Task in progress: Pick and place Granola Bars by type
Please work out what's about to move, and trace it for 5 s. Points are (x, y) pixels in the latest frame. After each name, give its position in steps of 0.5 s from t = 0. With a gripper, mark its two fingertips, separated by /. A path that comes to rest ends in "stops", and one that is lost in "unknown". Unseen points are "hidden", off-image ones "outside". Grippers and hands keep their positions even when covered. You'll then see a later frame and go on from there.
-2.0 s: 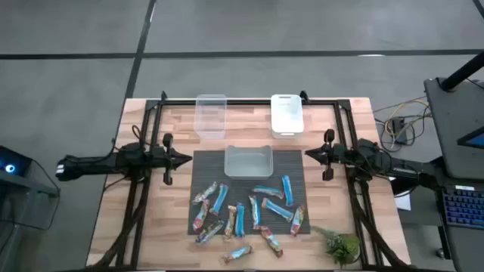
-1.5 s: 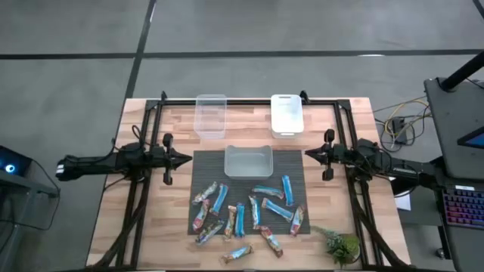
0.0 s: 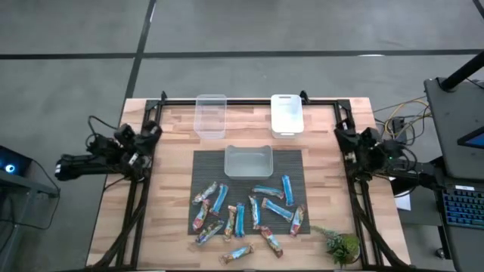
robot's left gripper: (164, 135)/(164, 135) (169, 127)/(169, 127) (174, 121)/(174, 121) (181, 121)/(181, 121) (188, 124)/(188, 124) (199, 133)/(199, 133) stops
robot's right gripper: (335, 130)/(335, 130) (335, 120)/(335, 120) (321, 113)/(321, 113) (308, 118)/(308, 118) (300, 122)/(300, 122) (295, 148)/(295, 148) (294, 170)/(294, 170) (308, 194)/(308, 194) (308, 191)/(308, 191) (305, 204)/(305, 204) (304, 208)/(304, 208)

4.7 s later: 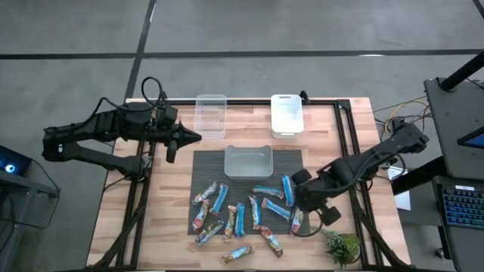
robot's right gripper: (306, 206)/(306, 206) (305, 211)/(305, 211) (307, 217)/(307, 217) (308, 218)/(306, 216) (304, 217)/(293, 207) (304, 221)/(293, 212) (308, 217)/(297, 209) (306, 218)/(296, 210) (305, 219)/(294, 213) (305, 219)/(296, 213) (302, 218)/(298, 216)

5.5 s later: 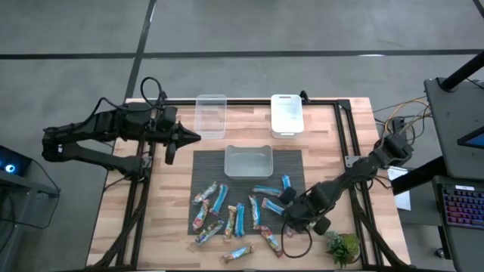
red and blue granola bar: (296, 222) (271, 181) (247, 139) (238, 125) (229, 111) (220, 97) (211, 96) (208, 102) (208, 111) (208, 118) (209, 121)
robot's left gripper: (199, 135)/(199, 135) (187, 134)/(187, 134) (176, 129)/(176, 129) (178, 135)/(178, 135) (181, 141)/(181, 141) (184, 148)/(184, 148) stops
robot's right gripper: (298, 217)/(296, 215) (274, 189)/(274, 186) (251, 144)/(251, 142) (243, 132)/(243, 130) (226, 118)/(227, 117) (225, 104)/(226, 103) (215, 104)/(215, 103) (211, 108)/(212, 106) (211, 121)/(211, 119) (211, 122)/(212, 120) (214, 125)/(215, 124)

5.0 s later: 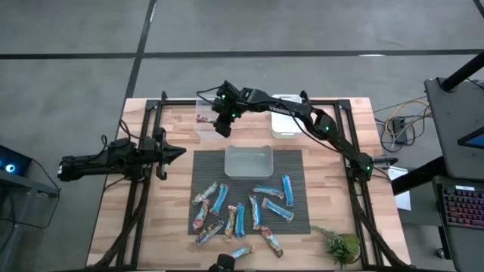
robot's left gripper: (186, 150)/(186, 150) (186, 150)/(186, 150) (186, 150)/(186, 150) (190, 155)/(190, 155) (191, 162)/(191, 162) (191, 162)/(191, 162) (191, 154)/(191, 154) stops
robot's right gripper: (214, 125)/(215, 124) (214, 126)/(216, 122) (215, 126)/(216, 122) (214, 124)/(214, 124) (211, 121)/(211, 121) (211, 125)/(211, 125) (216, 145)/(216, 145) (245, 172)/(245, 172) (274, 177)/(274, 177) (282, 172)/(282, 172) (287, 178)/(287, 178)

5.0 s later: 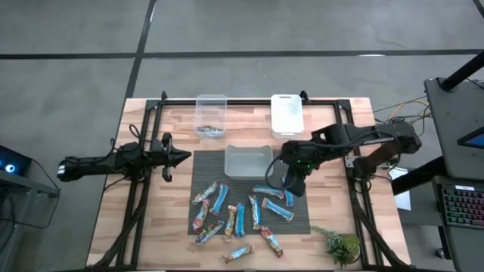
robot's right gripper: (287, 178)/(287, 178) (295, 182)/(295, 182) (292, 184)/(292, 184) (293, 186)/(293, 186) (294, 184)/(294, 184) (294, 181)/(294, 181) (293, 178)/(293, 178) (292, 183)/(292, 183) (294, 189)/(287, 188) stops

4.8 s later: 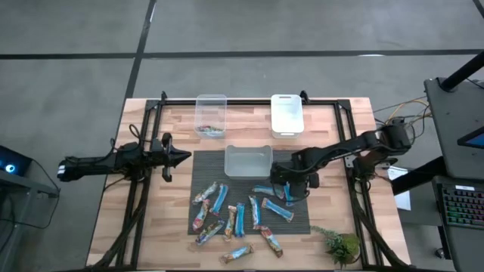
blue granola bar: (287, 190) (287, 190) (287, 190) (287, 190) (288, 190) (289, 190) (292, 189) (293, 184) (279, 178) (259, 172) (244, 162)
robot's right gripper: (292, 186)/(283, 185) (292, 187)/(284, 187) (291, 188)/(283, 187) (291, 188)/(283, 187) (289, 188)/(286, 188) (289, 188)/(286, 188) (293, 187)/(291, 186) (292, 182)/(289, 181) (279, 180)/(277, 178) (257, 171)/(256, 168) (243, 164)/(243, 161)

